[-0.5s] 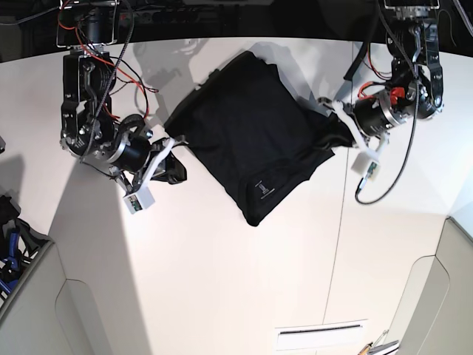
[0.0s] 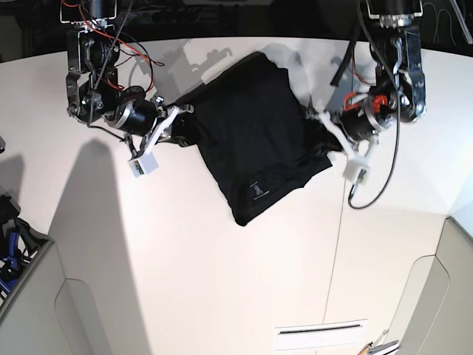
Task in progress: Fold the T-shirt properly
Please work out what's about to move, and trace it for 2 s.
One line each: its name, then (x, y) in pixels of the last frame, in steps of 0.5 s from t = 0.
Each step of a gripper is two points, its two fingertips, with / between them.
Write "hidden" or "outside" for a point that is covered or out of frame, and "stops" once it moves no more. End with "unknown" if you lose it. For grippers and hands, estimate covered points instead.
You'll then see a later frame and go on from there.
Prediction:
robot's left gripper: (304, 143)/(302, 142) (291, 180)/(289, 179) (326, 198)/(324, 197) (379, 72)/(377, 71) outside
robot's right gripper: (197, 147)/(197, 147) (227, 118)/(227, 118) (206, 130)/(206, 130) (163, 41)/(163, 41) outside

